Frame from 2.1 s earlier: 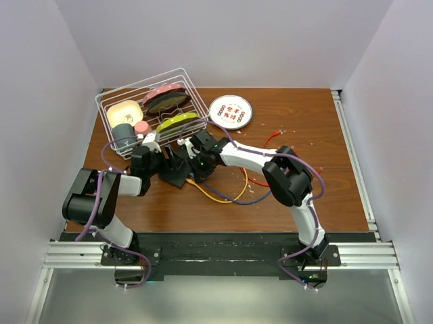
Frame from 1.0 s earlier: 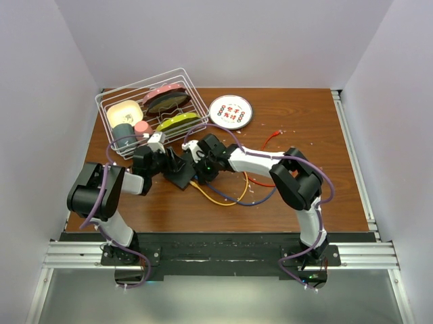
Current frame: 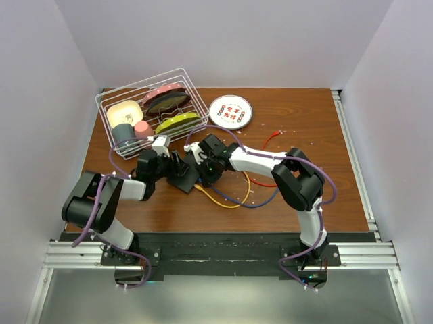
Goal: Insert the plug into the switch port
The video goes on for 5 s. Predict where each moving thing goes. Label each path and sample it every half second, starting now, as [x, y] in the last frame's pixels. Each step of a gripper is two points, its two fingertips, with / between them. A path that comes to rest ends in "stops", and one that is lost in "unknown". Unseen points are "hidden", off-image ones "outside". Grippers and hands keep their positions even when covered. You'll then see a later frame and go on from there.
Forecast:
red ethernet cable: [266, 171] [266, 171] [266, 171] [266, 171] [266, 171] [266, 171] [266, 171] [264, 167] [254, 148] [249, 151] [247, 162]
red ethernet cable: [279, 167] [279, 167] [279, 167] [279, 167] [279, 167] [279, 167] [279, 167] [279, 167] [279, 160] [277, 157] [275, 157]
robot's left gripper: [180, 165]/[189, 165] [175, 164]/[187, 163] [171, 158]/[184, 158] [170, 159]/[183, 158] [169, 157]/[183, 157] [169, 158]/[183, 159] [169, 158]/[183, 158] [168, 158]/[182, 158] [169, 158]/[183, 158] [180, 151]/[191, 153] [193, 154]/[199, 157]
robot's right gripper: [204, 184]/[205, 184] [205, 184]/[209, 180] [211, 183]/[224, 171] [215, 156]/[233, 145] [234, 140]/[247, 137] [239, 151]/[241, 151] [238, 153]/[243, 152] [240, 152]/[240, 152] [239, 119]/[240, 119] [220, 162]/[220, 162] [212, 168]/[212, 168]

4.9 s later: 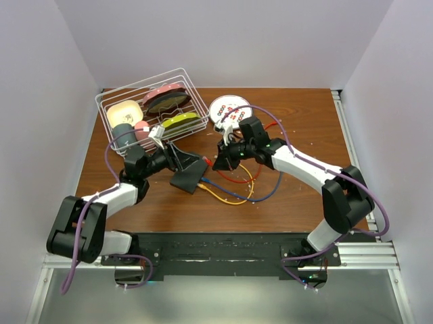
robot's left gripper: [191, 155]/[198, 157] [199, 157]/[204, 159] [205, 156]/[205, 156] [205, 155]/[205, 155] [204, 155]/[204, 155] [204, 154]/[204, 154] [204, 154]/[204, 154] [203, 153]/[203, 153] [202, 152]/[202, 152] [197, 151]/[203, 152] [174, 150]/[190, 149]
robot's right gripper: [213, 167]/[213, 167] [210, 169]/[210, 169] [209, 170]/[209, 169] [205, 168]/[212, 160] [205, 164]/[209, 160] [203, 163]/[207, 160] [203, 163]/[206, 161] [203, 163]/[206, 160] [204, 162]/[207, 160] [209, 159]/[209, 159] [213, 162]/[214, 162]

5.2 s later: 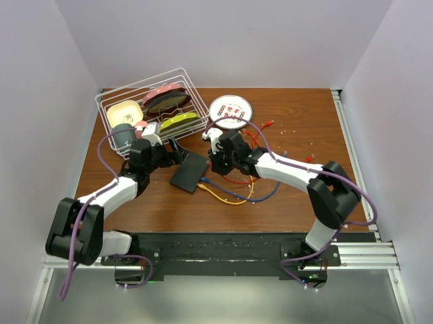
robot's left gripper: [170, 153]/[187, 151] [172, 163]/[189, 160] [176, 163]/[191, 161] [178, 163]/[191, 162] [178, 163]/[191, 162] [178, 163]/[191, 162] [179, 163]/[192, 162] [179, 163]/[192, 162] [179, 163]/[189, 163] stops
robot's right gripper: [214, 169]/[214, 168] [215, 175]/[215, 175] [215, 177]/[215, 177] [215, 178]/[215, 178] [213, 178]/[214, 178] [212, 178]/[212, 178] [211, 178]/[211, 178] [210, 178]/[210, 178] [209, 178]/[209, 177] stops

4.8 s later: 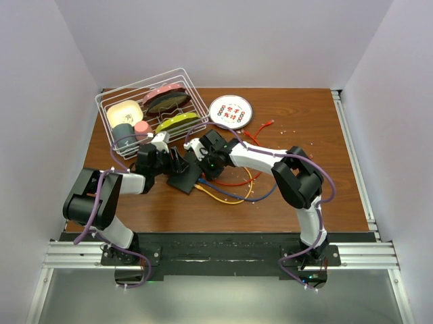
robot's right gripper: [208, 178]/[208, 178] [206, 178]/[207, 178] [204, 176]/[205, 176] [205, 176]/[205, 176] [205, 176]/[205, 175] [205, 176]/[206, 175] [206, 175]/[207, 175] [204, 176]/[206, 174] [191, 155]/[204, 143] [228, 140]/[243, 134] [242, 149]/[254, 146]

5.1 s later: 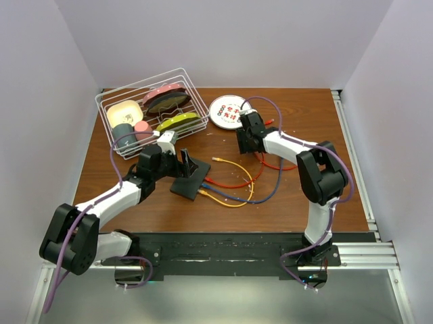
red ethernet cable: [247, 167] [247, 167] [244, 167] [241, 167] stops
red ethernet cable: [274, 157] [272, 157] [262, 158] [236, 155] [225, 161] [223, 163] stops
robot's left gripper: [181, 163]/[197, 166] [181, 162]/[196, 165] [178, 157]/[196, 160] [186, 152]/[201, 154] [193, 154]/[205, 154] [199, 146]/[204, 147] [195, 137]/[196, 137] [192, 139]/[194, 140] [192, 149]/[200, 150] [203, 146]/[203, 146] [204, 148]/[204, 148]
robot's right gripper: [244, 149]/[256, 147] [247, 151]/[254, 150] [243, 153]/[243, 153] [217, 157]/[217, 157] [209, 165]/[209, 165] [207, 173]/[207, 173] [209, 176]/[209, 176] [210, 175]/[211, 174] [211, 171]/[211, 171] [213, 175]/[213, 174] [207, 171]/[220, 155]

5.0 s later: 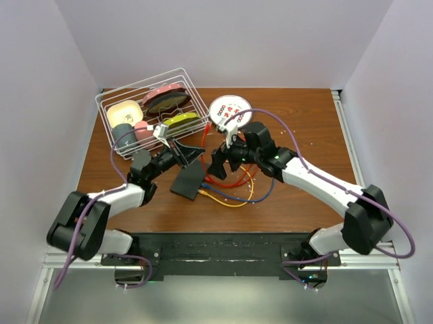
red ethernet cable: [225, 165] [224, 166] [223, 166] [223, 166] [225, 165] [228, 165] [233, 167] stops
robot's left gripper: [204, 148]/[204, 148] [200, 151]/[200, 151] [198, 151]/[198, 151] [197, 152]/[197, 152] [195, 151]/[199, 152] [181, 144]/[193, 146] [194, 148]/[200, 150] [205, 150]/[208, 152] [207, 149]/[207, 149] [204, 149]/[204, 149] [204, 148]/[204, 148]
robot's right gripper: [207, 171]/[220, 155] [208, 139]/[221, 137] [200, 136]/[207, 137] [196, 137]/[200, 138] [195, 138]/[195, 138] [206, 150]/[206, 150] [209, 161]/[209, 160] [206, 164]/[206, 163] [205, 163]/[214, 155] [203, 154]/[211, 148] [201, 156]/[207, 151]

